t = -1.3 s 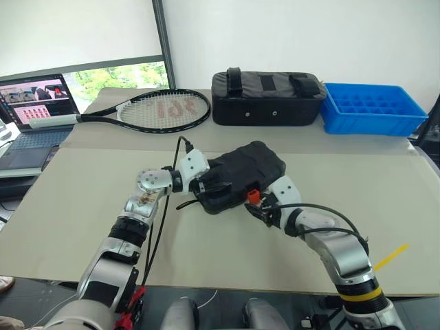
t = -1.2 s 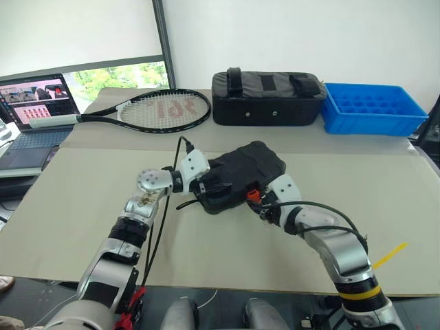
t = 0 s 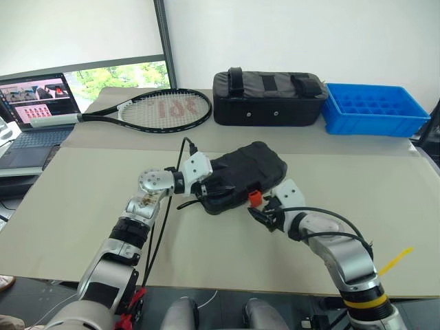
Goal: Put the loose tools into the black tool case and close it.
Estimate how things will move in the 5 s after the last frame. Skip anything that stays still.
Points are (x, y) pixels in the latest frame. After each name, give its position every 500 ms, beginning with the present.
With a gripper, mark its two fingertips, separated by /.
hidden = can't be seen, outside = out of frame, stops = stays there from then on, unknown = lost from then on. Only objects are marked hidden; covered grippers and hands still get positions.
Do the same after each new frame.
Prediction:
right gripper: (247, 208)/(251, 207) (250, 206)/(254, 204) (251, 206)/(255, 204) (251, 199)/(261, 195) (247, 198)/(260, 192) (247, 198)/(262, 188) (249, 199)/(262, 190) (252, 198)/(259, 193) (250, 197)/(256, 194) (248, 196)/(253, 193) (252, 196)/(258, 193)

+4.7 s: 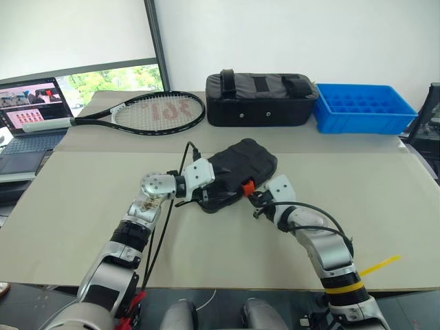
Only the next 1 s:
left gripper: (230, 171)/(236, 193) (219, 170)/(229, 190) (181, 185)/(194, 202)
right gripper: (247, 196)/(253, 192) (261, 199)/(269, 194) (287, 213)/(299, 199)

